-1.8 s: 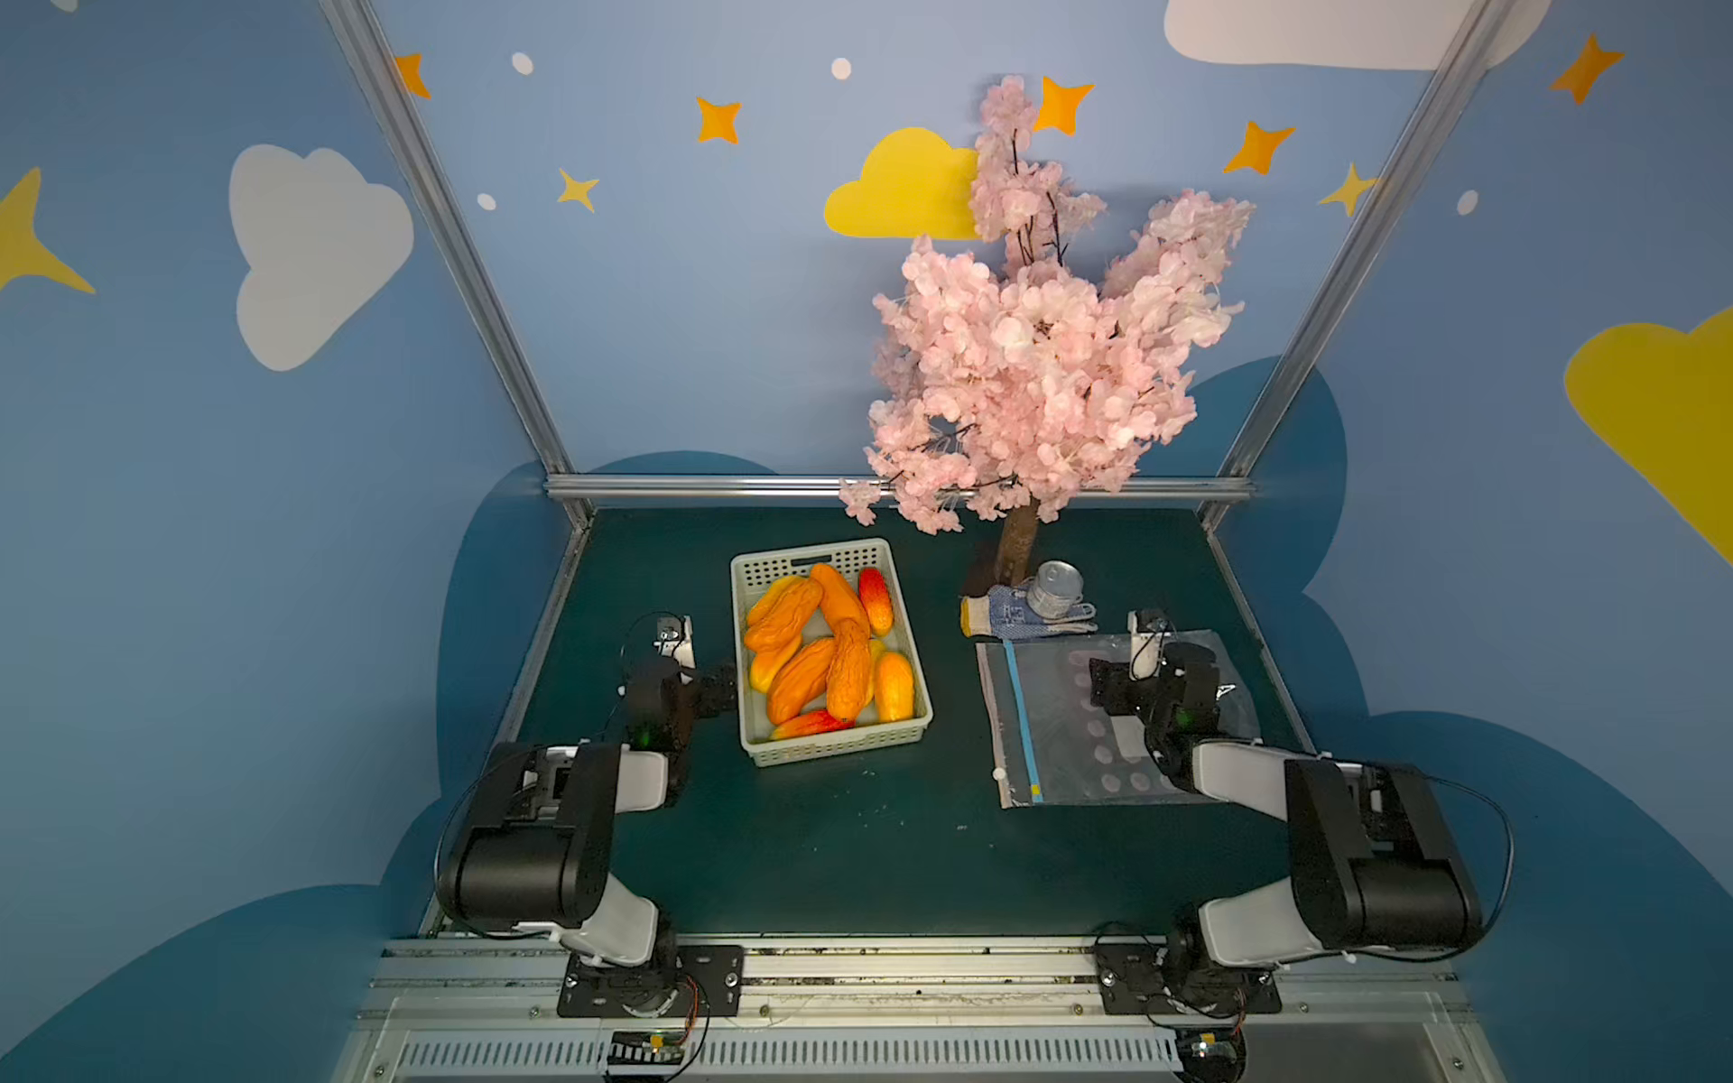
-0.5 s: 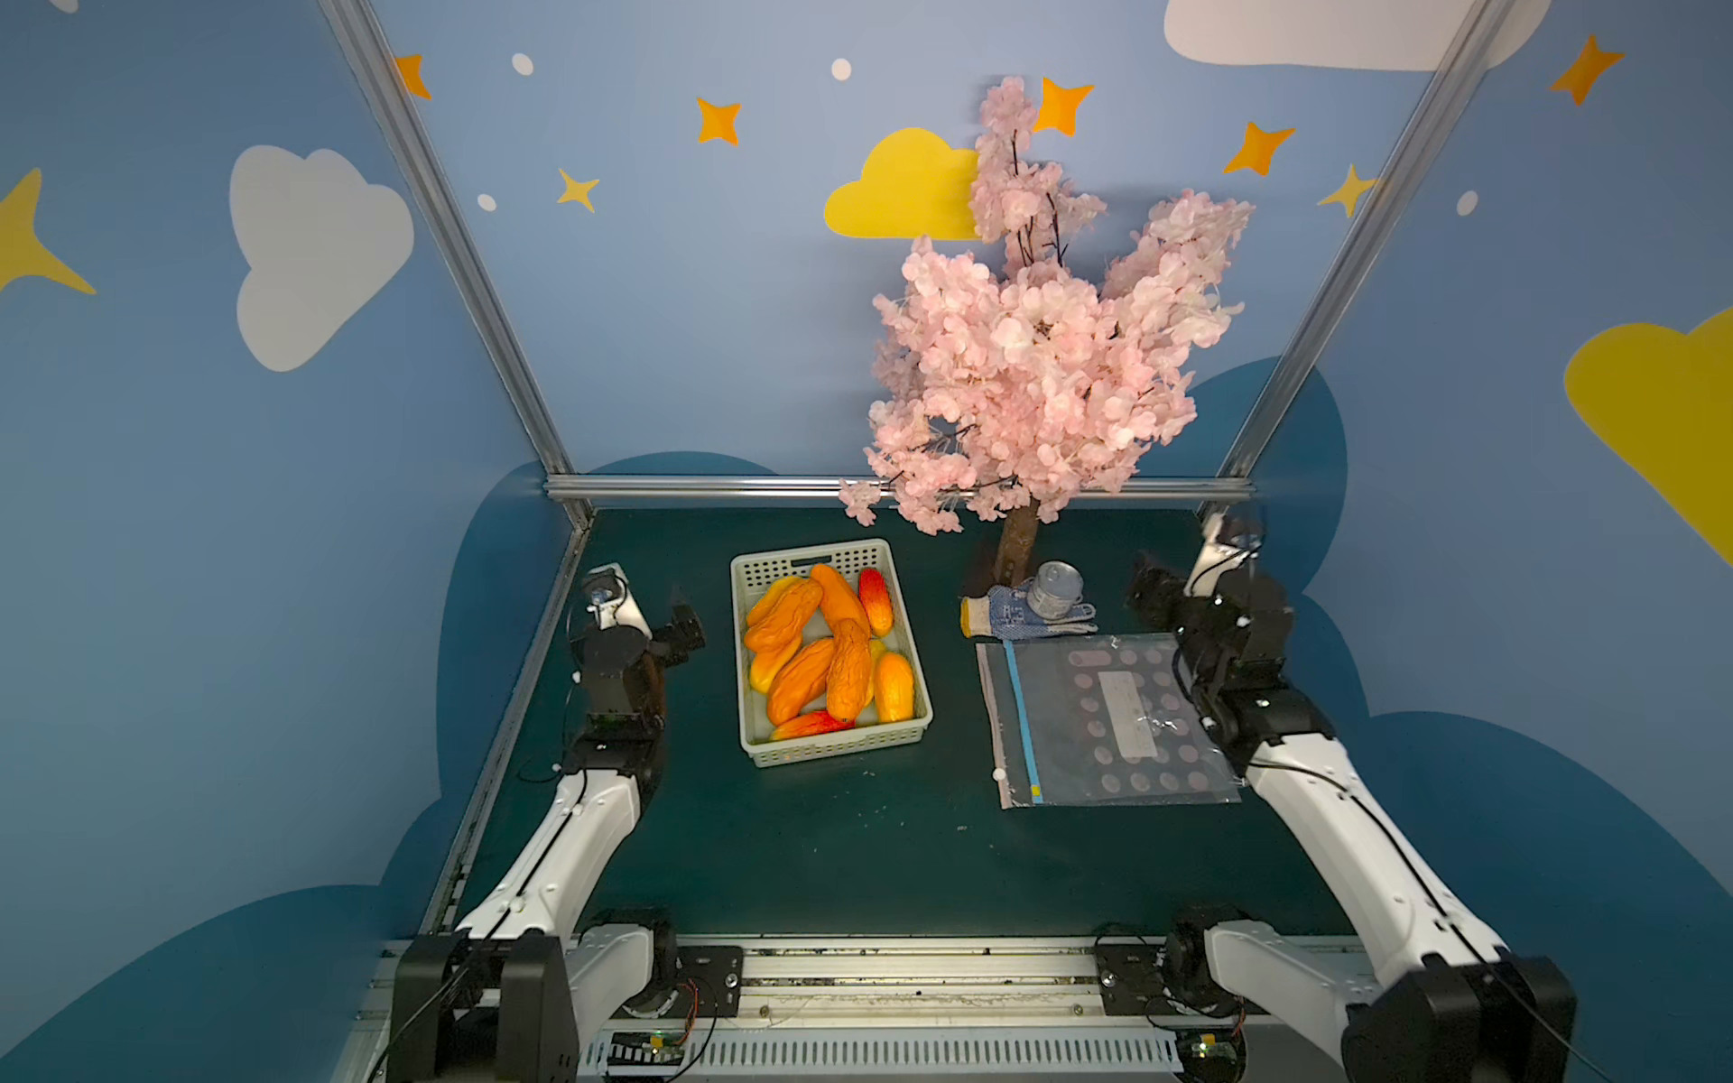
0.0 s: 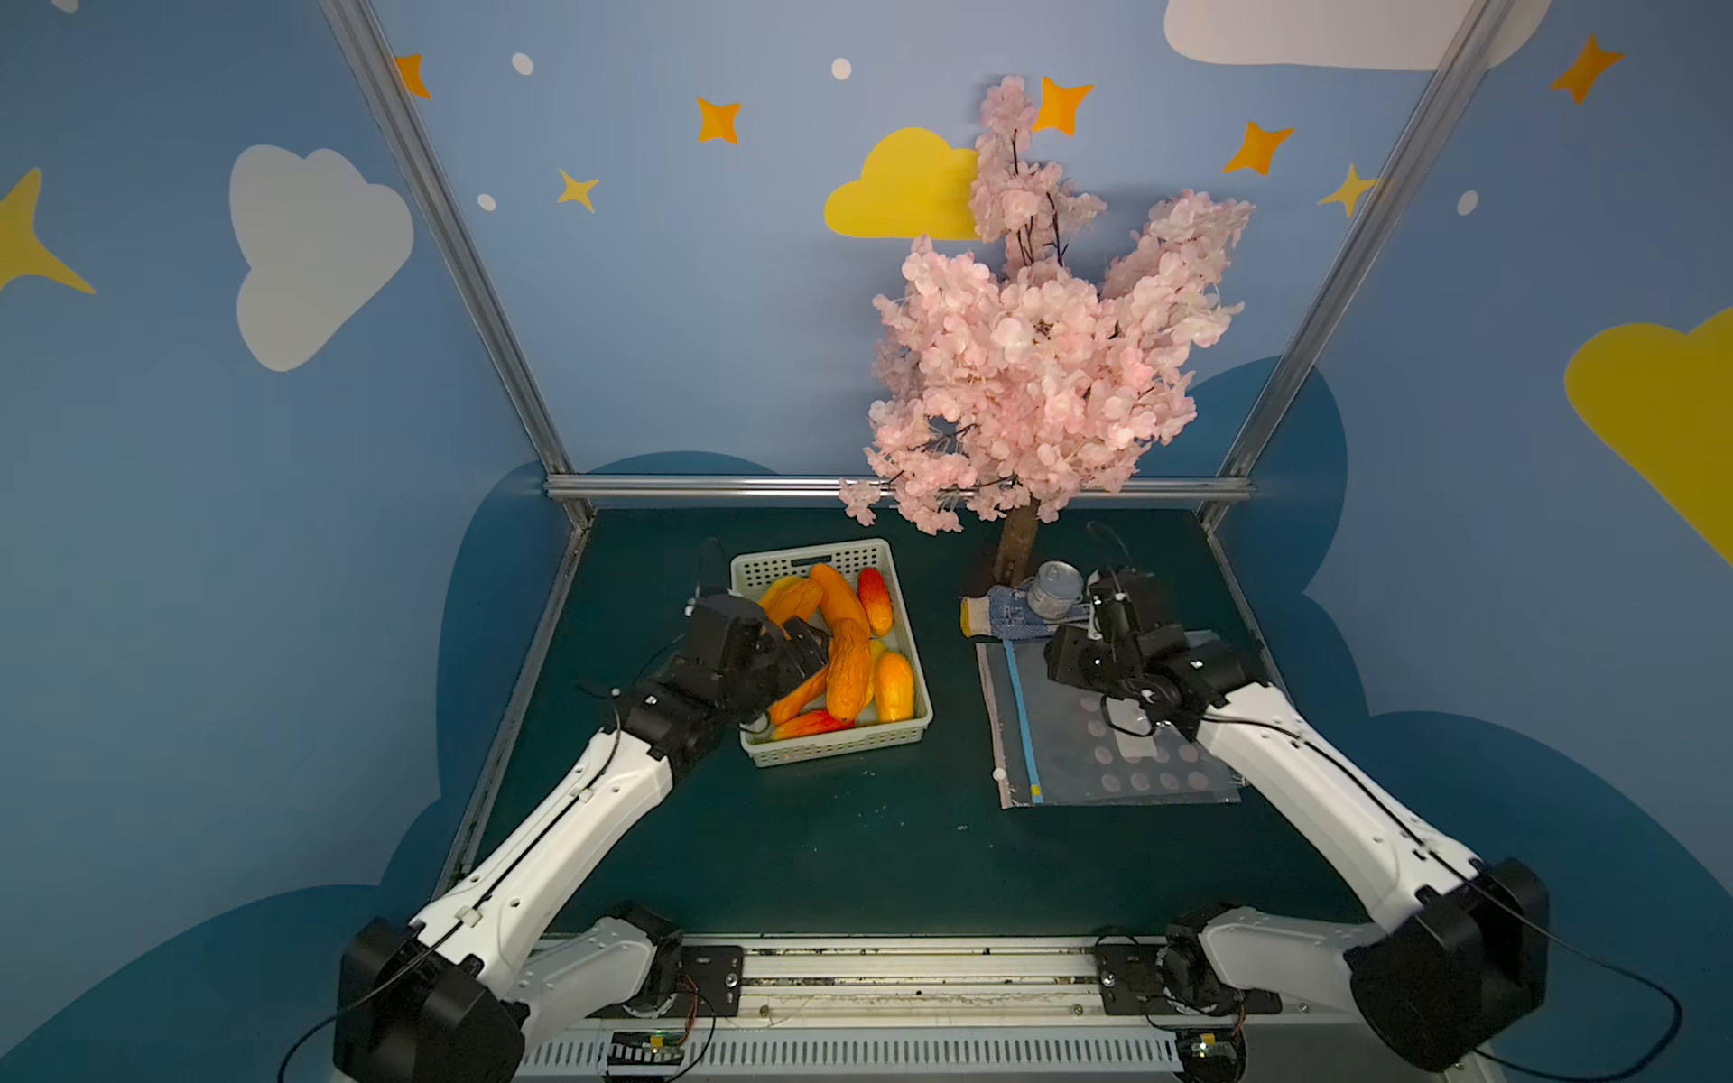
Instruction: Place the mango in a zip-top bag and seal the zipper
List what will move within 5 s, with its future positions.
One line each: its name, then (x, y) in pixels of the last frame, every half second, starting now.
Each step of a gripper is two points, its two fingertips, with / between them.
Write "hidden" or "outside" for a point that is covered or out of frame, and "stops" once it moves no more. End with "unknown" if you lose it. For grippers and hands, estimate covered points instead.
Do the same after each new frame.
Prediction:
clear zip-top bag with blue zipper: (1126, 715) (1126, 715) (1126, 715) (1130, 715) (1132, 715) (1132, 715) (1132, 715) (1134, 713) (1129, 706) (1109, 700) (1096, 693)
robot's left gripper: (773, 673)/(820, 635) (824, 742)/(878, 718) (821, 734)/(873, 710) (819, 738)/(871, 715) (819, 738)/(871, 715) (851, 736)/(900, 715) (875, 722)/(921, 702) (872, 722)/(918, 702) (874, 722)/(920, 702) (939, 684)/(980, 654) (979, 694)/(1011, 679)
robot's right gripper: (1053, 646)/(1088, 655) (1014, 712)/(1032, 712) (1024, 712)/(1034, 713) (1022, 712)/(1030, 713) (1027, 710)/(1028, 710) (1031, 694)/(1032, 694) (1022, 722)/(1034, 722) (1030, 717)/(1031, 717) (1030, 707)/(1031, 707) (1016, 699)/(1017, 700) (1013, 684)/(1013, 684)

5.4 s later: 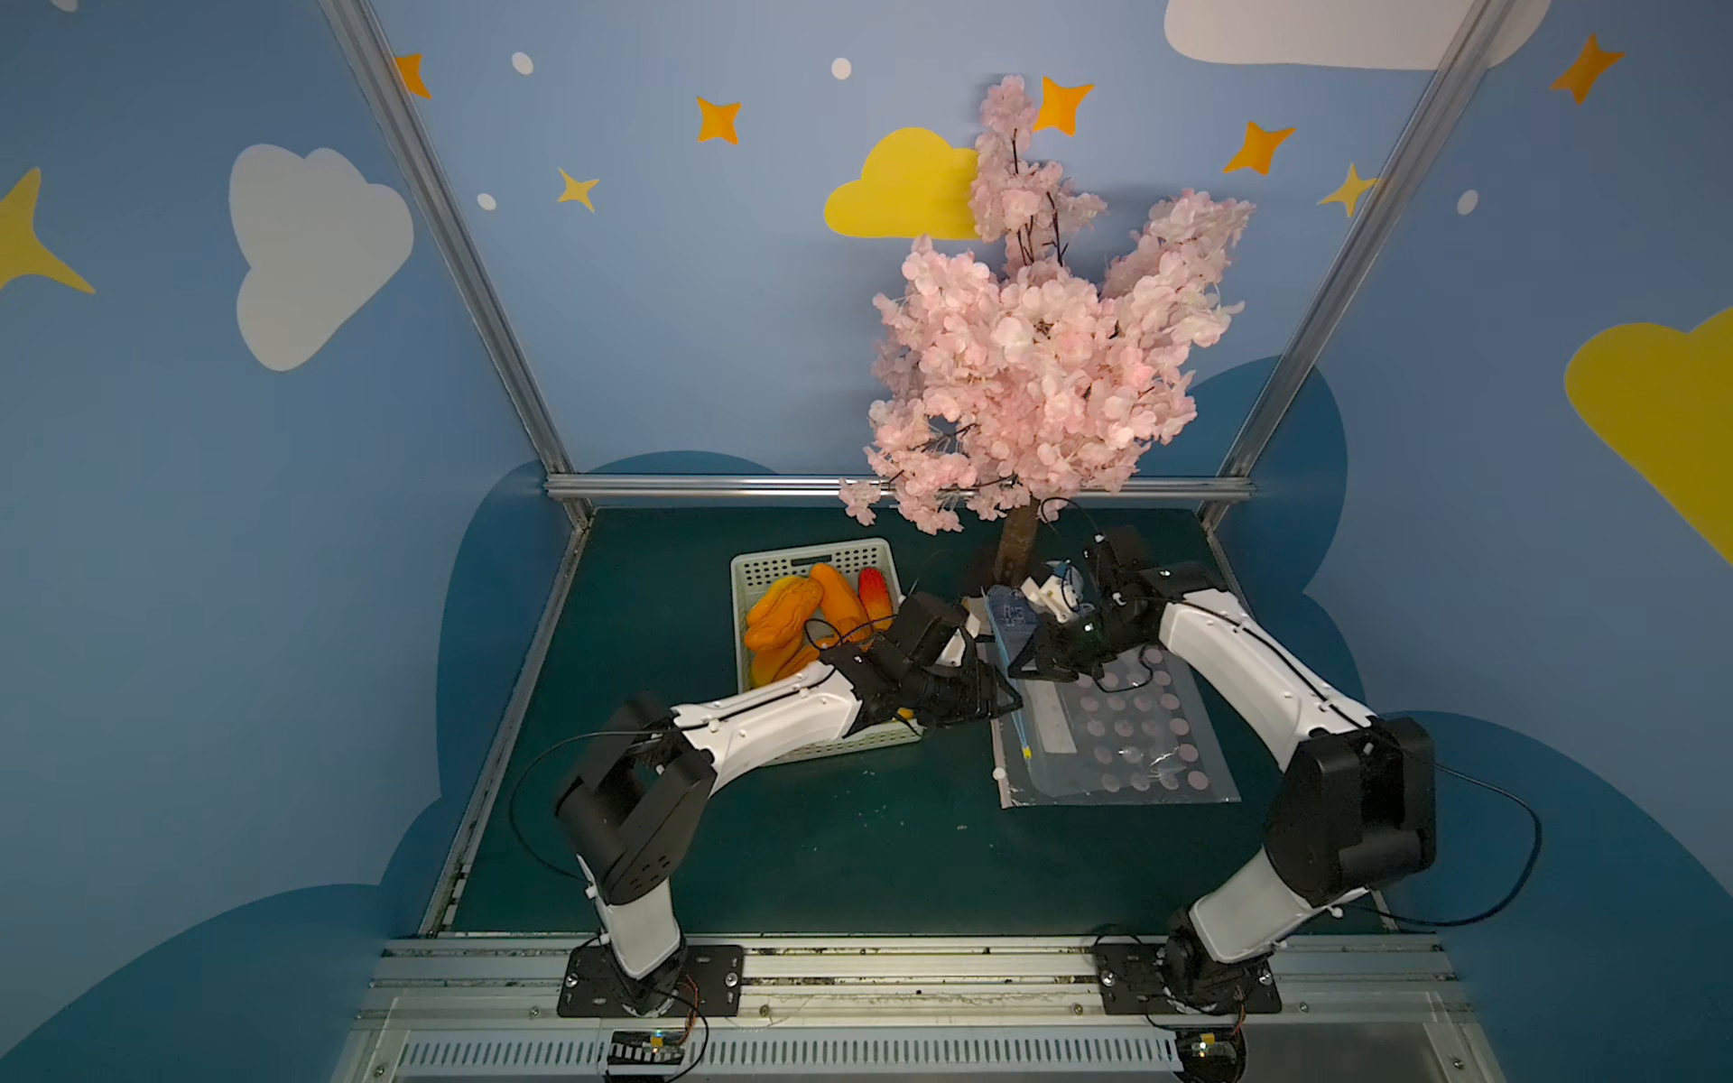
orange mango: (850, 669) (850, 669) (850, 669) (850, 669) (850, 669) (850, 669) (850, 669) (850, 669) (848, 669) (847, 666) (881, 643)
robot's left gripper: (987, 710)/(1020, 703) (989, 711)/(1010, 708) (999, 701)/(1000, 701) (1006, 692)/(1007, 692) (1010, 697)/(1011, 696) (1010, 695)/(1010, 694) (980, 688)/(981, 688) (946, 684)/(980, 669) (828, 667)/(880, 642) (831, 681)/(869, 676) (864, 622)/(892, 613)
robot's right gripper: (1010, 673)/(1010, 673) (1010, 677)/(1011, 678) (1006, 679)/(1007, 679) (1006, 659)/(1019, 661) (998, 655)/(1014, 656) (1004, 674)/(1020, 674) (1042, 662)/(1043, 662) (1067, 655)/(1068, 655) (1054, 660)/(1055, 661) (1045, 663)/(1046, 663) (1033, 653)/(1034, 653)

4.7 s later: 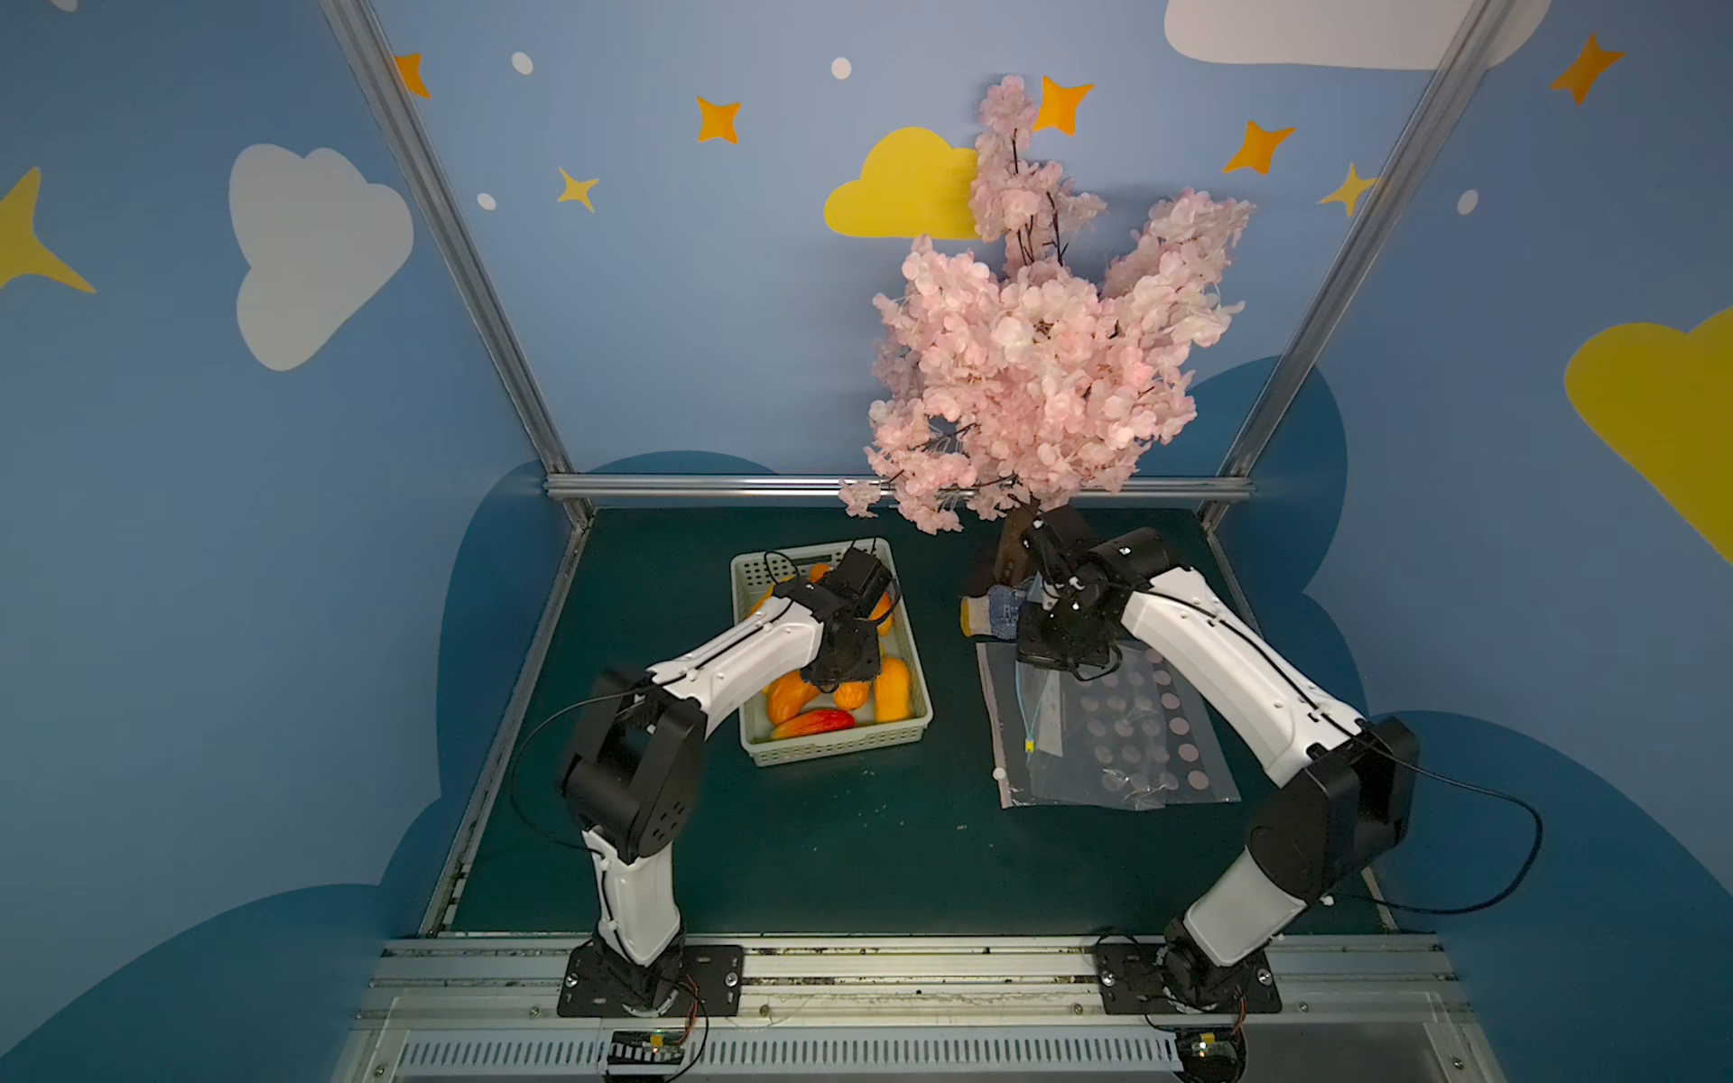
orange mango: (850, 661) (902, 631) (953, 601) (1005, 571) (1003, 583) (956, 611) (879, 650) hidden hidden hidden hidden
clear zip-top bag with blue zipper: (1091, 699) (1084, 691) (1077, 684) (1070, 677) (1054, 681) (1045, 688) (1041, 697) (1041, 700) stops
robot's left gripper: (837, 673)/(863, 670) (925, 602)/(949, 590) (1000, 601)/(1019, 586) (1016, 585)/(1034, 569) (1022, 587)/(1047, 576) (917, 607)/(945, 596) (838, 682)/(878, 668) (984, 661)/(1035, 669) (987, 669)/(1021, 678) (979, 656)/(1011, 663) (976, 649)/(1017, 658)
robot's right gripper: (1039, 662)/(1040, 662) (1025, 629)/(1026, 630) (1020, 625)/(1021, 626) (1028, 614)/(1028, 615) (1043, 622)/(1044, 623) (1039, 642)/(1039, 642) (1021, 647)/(1022, 647) stops

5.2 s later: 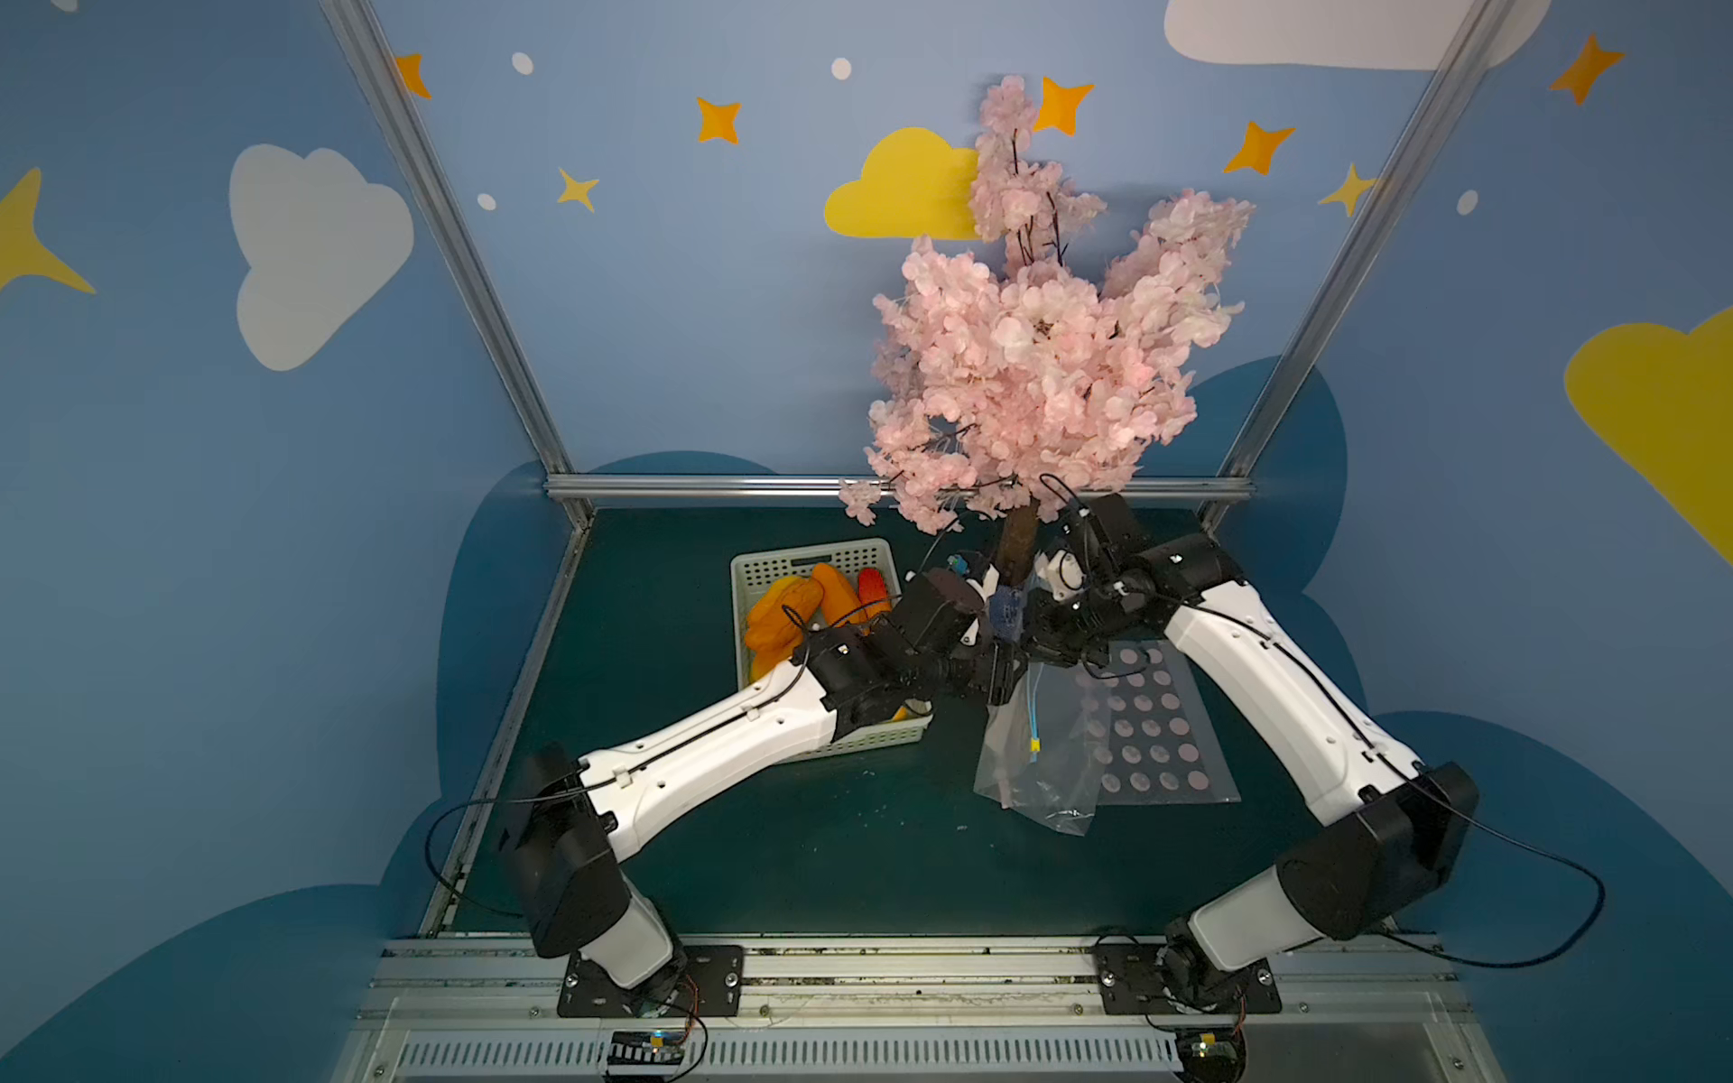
clear zip-top bag with blue zipper: (1045, 712) (1045, 712) (1044, 711) (1032, 690) (1003, 658) (988, 658) (988, 660) (982, 669) (967, 680) (949, 694) (933, 707)
robot's left gripper: (979, 653)/(1024, 664) (989, 657)/(1032, 669) (994, 660)/(1009, 664) (1010, 645)/(1011, 646) (1005, 622)/(1005, 623) (1005, 632)/(1006, 633) (1000, 628)/(1000, 628) (946, 612)/(947, 612) (889, 627)/(897, 626) (882, 613)/(884, 612) (838, 638)/(881, 616)
robot's right gripper: (1014, 654)/(1016, 655) (1014, 652)/(1015, 653) (1009, 656)/(1010, 656) (1020, 618)/(1033, 622) (1020, 571)/(1037, 579) (1024, 594)/(1032, 597) (1040, 598)/(1042, 599) (1047, 611)/(1048, 611) (1013, 623)/(1014, 623) (965, 661)/(966, 661) (976, 635)/(977, 636)

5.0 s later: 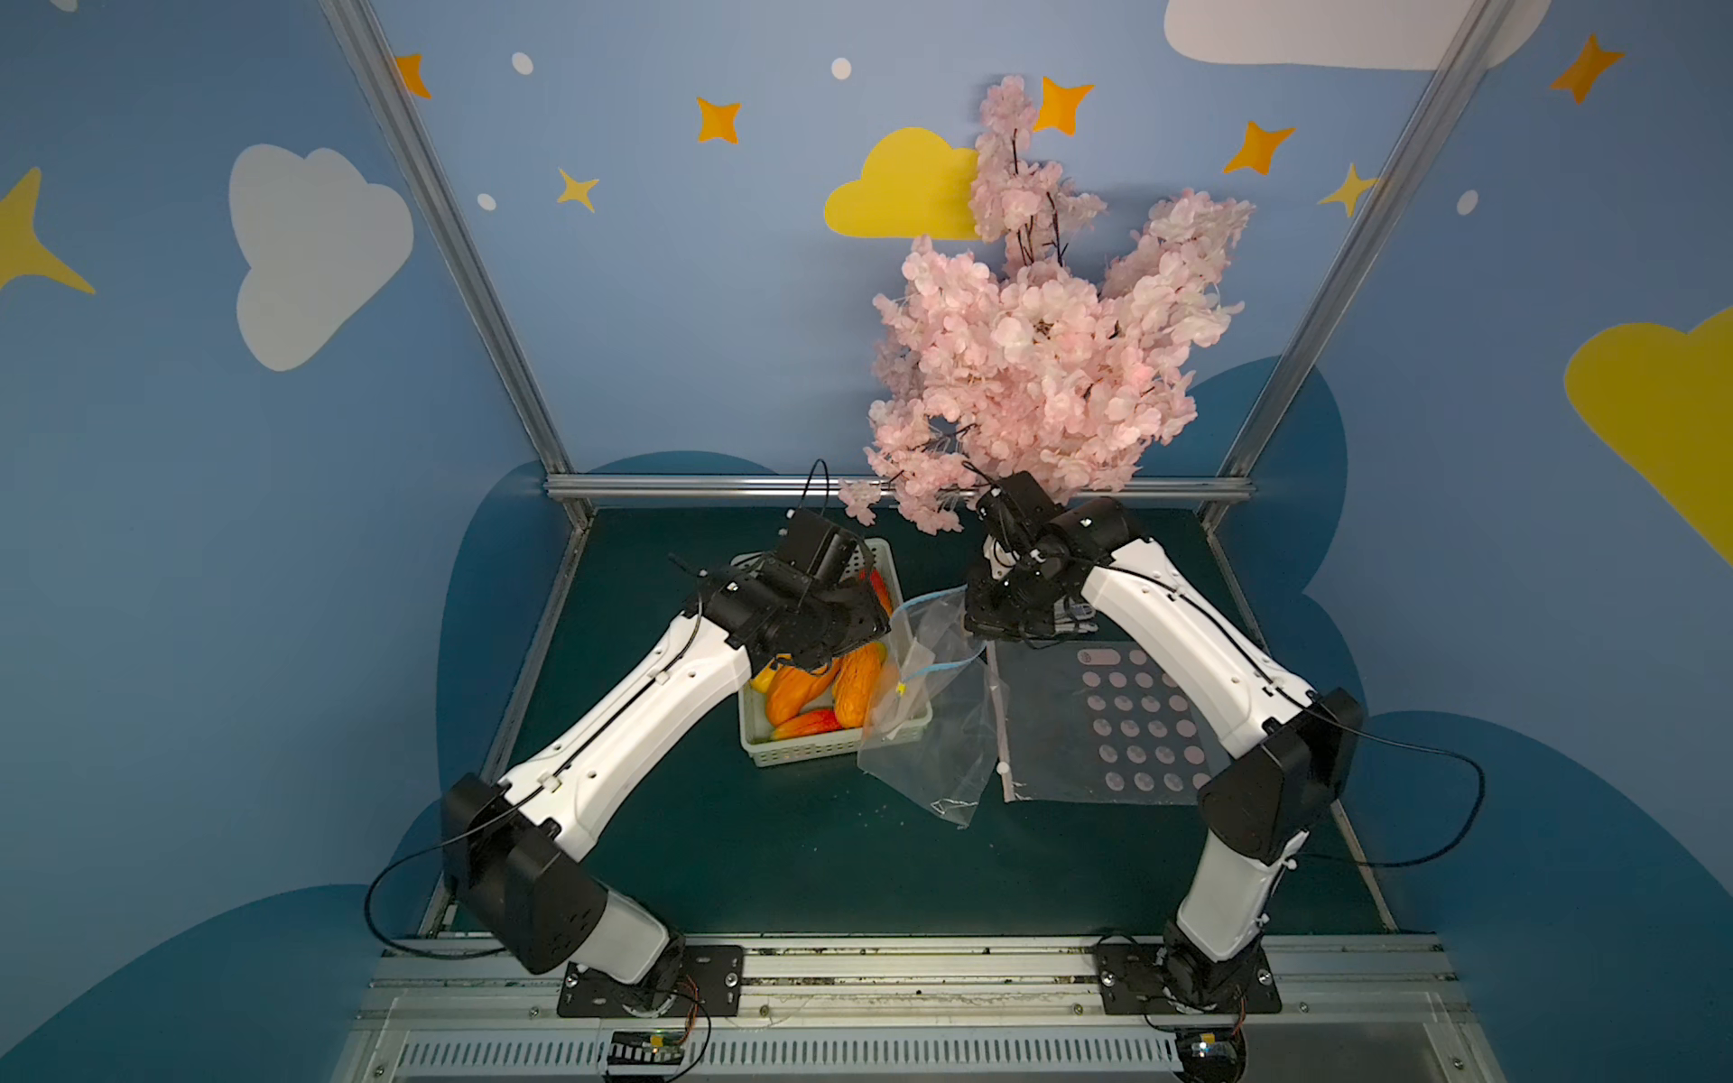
orange mango: (858, 680) (858, 680) (860, 667) (865, 630) (930, 602) (959, 629) (953, 622) (943, 612) (948, 613) (931, 617) (921, 623)
clear zip-top bag with blue zipper: (931, 707) (947, 712) (954, 714) (956, 710) stops
robot's left gripper: (842, 640)/(885, 618) (800, 644)/(847, 618) (834, 669)/(883, 654) (842, 646)/(868, 641) (947, 593)/(965, 585) (960, 617)/(975, 614) (942, 607)/(962, 607) (921, 580)/(940, 579) (940, 599)/(960, 597) (921, 604)/(943, 603) (913, 611)/(938, 611)

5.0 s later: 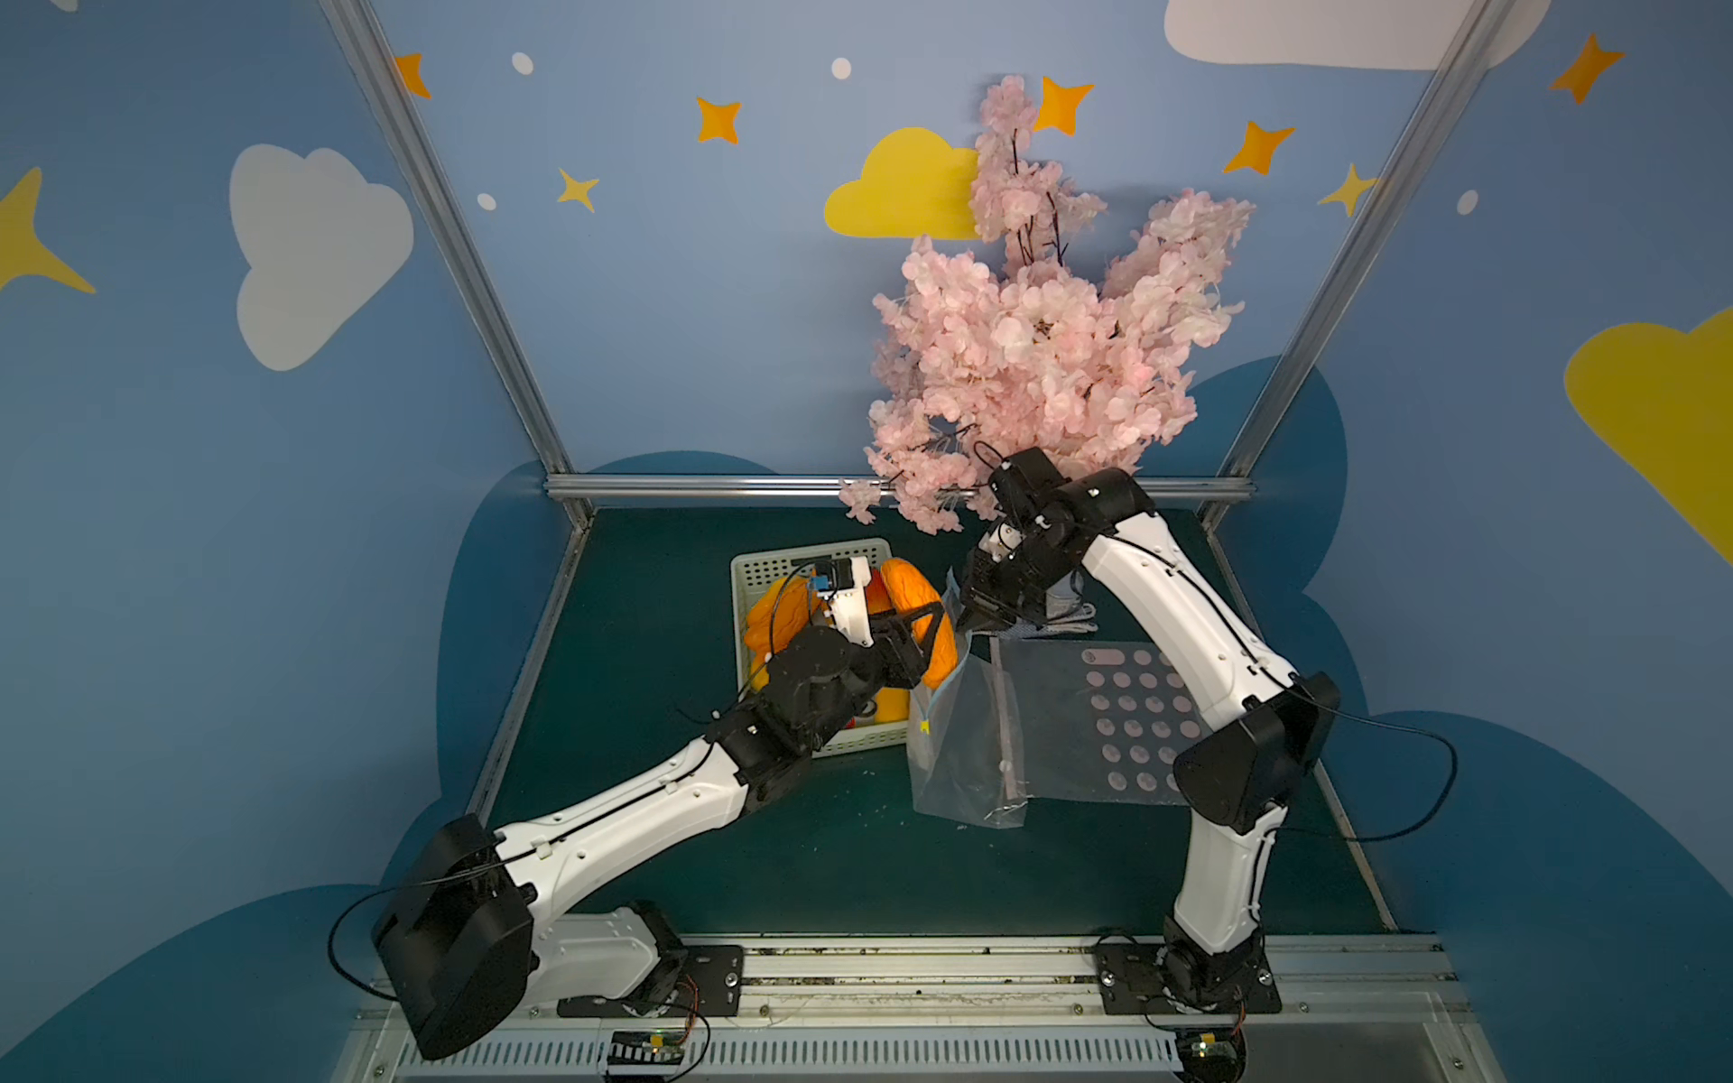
orange mango: (921, 623) (959, 634) (975, 628) (988, 621) (984, 614) (967, 625) (965, 643) (961, 651) (973, 651) (998, 652) (997, 667)
clear zip-top bag with blue zipper: (964, 704) (972, 690) (987, 672) (1001, 655) (1005, 642) (996, 645) (996, 655) (995, 661) (996, 660) (999, 658) (992, 641)
robot's left gripper: (913, 611)/(938, 611) (952, 620)/(981, 622) (943, 613)/(995, 616) (919, 596)/(978, 596) (902, 586)/(938, 577) (963, 630)/(985, 623) (858, 648)/(895, 628) (878, 666)/(906, 637) (917, 644)/(938, 616) (955, 643)/(975, 620) (973, 649)/(986, 638)
robot's right gripper: (957, 629)/(958, 630) (967, 606)/(968, 606) (989, 588)/(990, 588) (1018, 578)/(1019, 579) (1019, 566)/(1020, 566) (1012, 576)/(1013, 576) (1004, 595)/(1005, 596) (995, 592)/(996, 593) (992, 589)/(993, 589) (995, 584)/(995, 585) (998, 572)/(998, 573)

